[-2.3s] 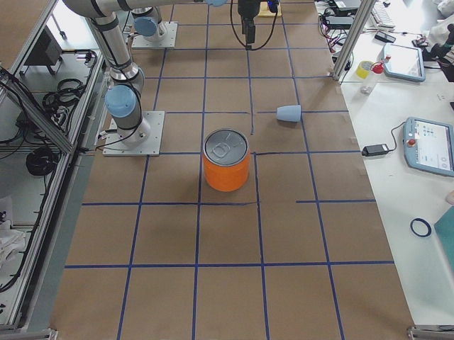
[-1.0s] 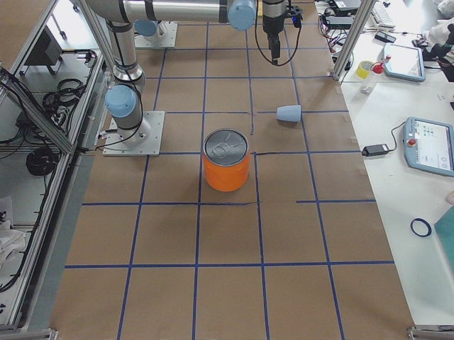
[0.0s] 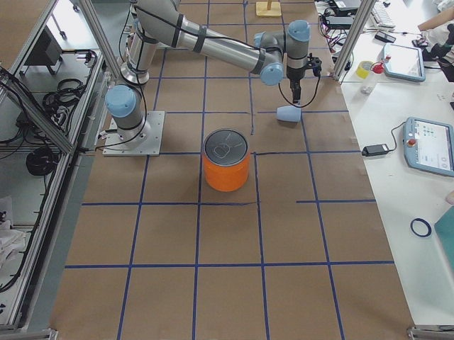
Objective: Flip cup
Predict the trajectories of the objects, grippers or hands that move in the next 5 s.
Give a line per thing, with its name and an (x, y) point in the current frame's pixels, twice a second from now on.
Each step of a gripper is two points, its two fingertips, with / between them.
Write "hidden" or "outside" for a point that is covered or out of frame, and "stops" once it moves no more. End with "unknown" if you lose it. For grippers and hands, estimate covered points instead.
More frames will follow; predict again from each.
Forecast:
light blue cup: (289, 113) (289, 113) (289, 113) (289, 113) (289, 114) (289, 111) (285, 95) (277, 78) (265, 66) (258, 62) (255, 63)
robot's right gripper: (293, 90)/(295, 104) (293, 99)/(295, 113) (294, 105)/(296, 119) (293, 109)/(294, 122) (292, 113)/(293, 122) (294, 114)/(294, 118) (292, 98)/(293, 102) (278, 75)/(279, 78) (265, 62)/(268, 65) (260, 62)/(264, 64) (255, 63)/(259, 63)

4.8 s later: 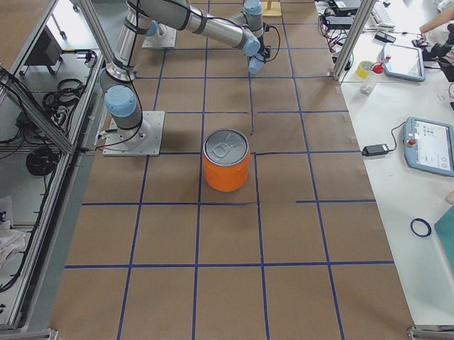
robot's left gripper: outside outside outside outside outside outside outside outside/(243, 6) (253, 21)/(255, 25) (255, 39)/(258, 41) (255, 53)/(258, 55)
robot's right gripper: (256, 64)/(261, 64) (253, 63)/(258, 63) (251, 66)/(256, 65) (250, 66)/(255, 66) (244, 64)/(259, 63) (245, 59)/(261, 60) (246, 46)/(263, 51) (239, 34)/(256, 43) (234, 31)/(248, 42) (244, 33)/(251, 46) (246, 33)/(249, 47)

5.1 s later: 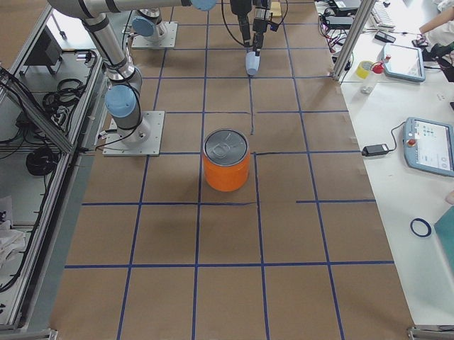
light blue cup: (253, 63) (253, 63) (257, 50) (263, 35) (267, 27) stops
robot's left gripper: (255, 55)/(258, 57) (253, 59)/(255, 61) (254, 59)/(255, 60) (264, 42)/(264, 43) (273, 23)/(273, 23) (275, 22)/(274, 22) (272, 28)/(272, 28) (272, 24)/(272, 29) (269, 8)/(269, 17) outside outside

